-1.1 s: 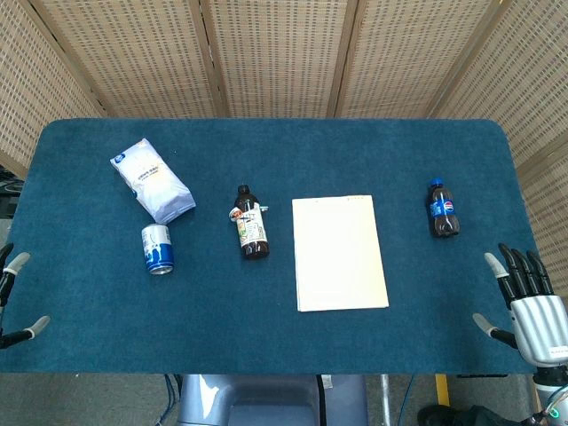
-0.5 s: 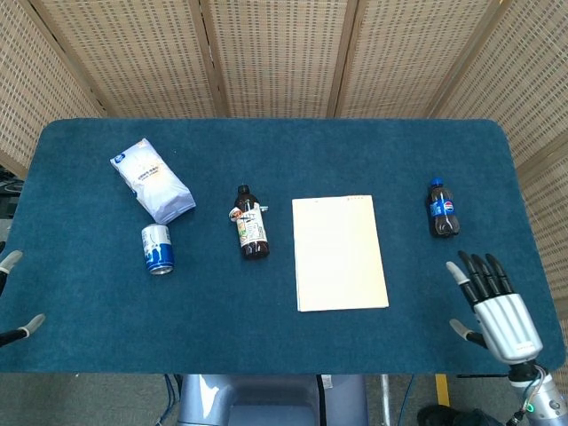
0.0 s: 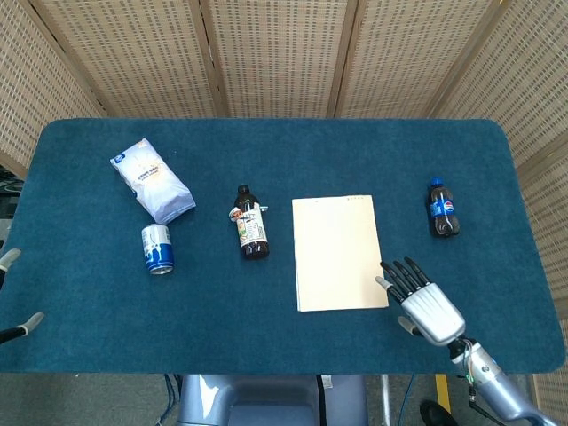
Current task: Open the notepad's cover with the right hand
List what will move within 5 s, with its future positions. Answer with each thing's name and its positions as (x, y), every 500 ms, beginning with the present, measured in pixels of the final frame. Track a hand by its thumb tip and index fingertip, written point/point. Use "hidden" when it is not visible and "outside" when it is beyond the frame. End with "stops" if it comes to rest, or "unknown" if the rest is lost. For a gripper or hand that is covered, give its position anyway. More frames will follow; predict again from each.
cream-covered notepad: (339, 253) (339, 253) (339, 253) (338, 250) (334, 244) (329, 236) (327, 230) (329, 234) (334, 245) (348, 274) (359, 315)
right robot hand: (399, 319)/(376, 278) (371, 313)/(349, 277) (366, 312)/(343, 278) (363, 306)/(342, 273) (361, 299)/(345, 264) (356, 284)/(343, 250) (353, 274)/(338, 241) (355, 272)/(342, 248) (359, 277)/(351, 261) (377, 303)/(369, 291) (392, 341)/(383, 332)

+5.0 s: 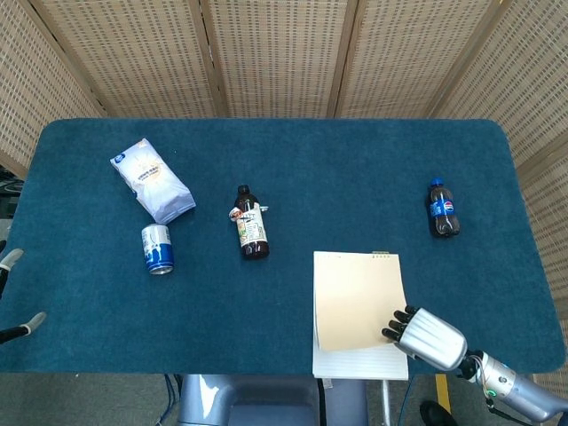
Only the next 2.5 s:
cream-covered notepad: (359, 315) (359, 319) (364, 292) (367, 268) (358, 252) (351, 241)
Pepsi bottle with blue cap: (443, 209) (443, 209) (443, 209) (443, 209) (444, 209) (468, 207)
left robot hand: (45, 314)/(22, 251) (46, 314)/(23, 251) (45, 310)/(23, 247) (46, 303)/(24, 241) (48, 298)/(27, 238) (49, 298)/(29, 237)
right robot hand: (392, 341)/(383, 332) (389, 318)/(381, 307) (406, 243)/(406, 218) (421, 206)/(427, 182) (421, 197)/(434, 162) (416, 201)/(431, 153)

